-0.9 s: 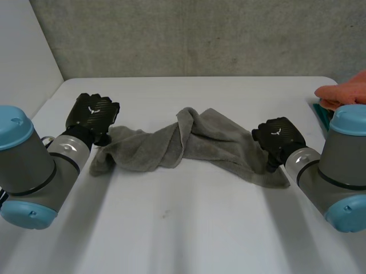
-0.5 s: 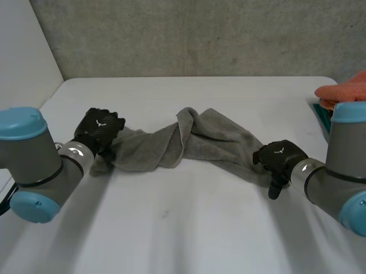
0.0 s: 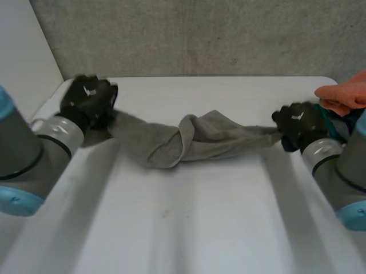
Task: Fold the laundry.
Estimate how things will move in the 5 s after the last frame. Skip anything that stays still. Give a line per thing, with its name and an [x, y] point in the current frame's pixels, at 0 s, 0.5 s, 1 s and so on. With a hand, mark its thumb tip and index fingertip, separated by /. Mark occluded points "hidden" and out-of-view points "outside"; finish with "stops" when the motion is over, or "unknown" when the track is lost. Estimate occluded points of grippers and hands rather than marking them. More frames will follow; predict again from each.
gray towel: [174, 139] [174, 154] [181, 151] [188, 148] [192, 145] [187, 141] [171, 130] [174, 131] [178, 131] [182, 141] [185, 163]
left black robot hand: [106, 124]/[113, 111] [109, 123]/[115, 111] [120, 138]/[126, 124] [131, 154]/[138, 138] [139, 155]/[146, 139] [126, 128]/[133, 115] [73, 89]/[88, 75] [83, 119]/[95, 100] [94, 148]/[101, 124] [88, 178]/[94, 154] [61, 206]/[66, 192]
right black robot hand: [287, 146]/[280, 131] [282, 163]/[275, 154] [278, 163]/[272, 152] [275, 162]/[269, 150] [273, 162]/[267, 148] [285, 140]/[278, 126] [320, 81]/[309, 64] [307, 110]/[297, 94] [293, 139]/[285, 125] [294, 169]/[284, 155] [315, 199]/[298, 185]

